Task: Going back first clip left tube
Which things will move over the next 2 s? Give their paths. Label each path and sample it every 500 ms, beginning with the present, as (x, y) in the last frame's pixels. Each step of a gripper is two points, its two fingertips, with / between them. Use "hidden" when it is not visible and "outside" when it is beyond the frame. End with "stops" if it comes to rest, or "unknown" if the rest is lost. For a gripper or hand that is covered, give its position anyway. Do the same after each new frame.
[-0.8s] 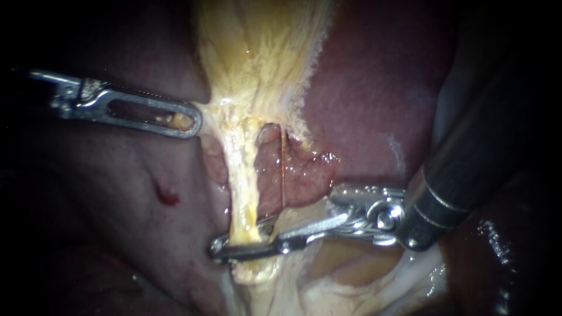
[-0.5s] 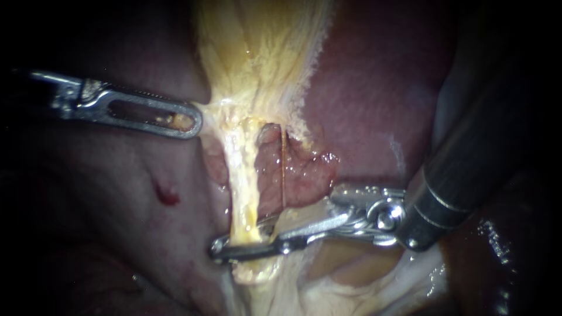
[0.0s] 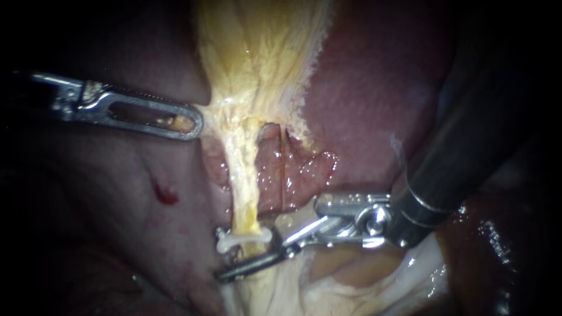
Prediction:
white surgical clip: (244, 238) (249, 227) (249, 227) (252, 227) (258, 229)
left gripper: (202, 124)/(199, 120) (202, 125)/(199, 121) (200, 125)/(197, 121) (207, 129)/(204, 125) (236, 143)/(234, 138)
right gripper: (217, 277)/(218, 233) (227, 239)/(229, 192) (311, 210)/(307, 158) (342, 202)/(336, 147) (346, 204)/(339, 149)

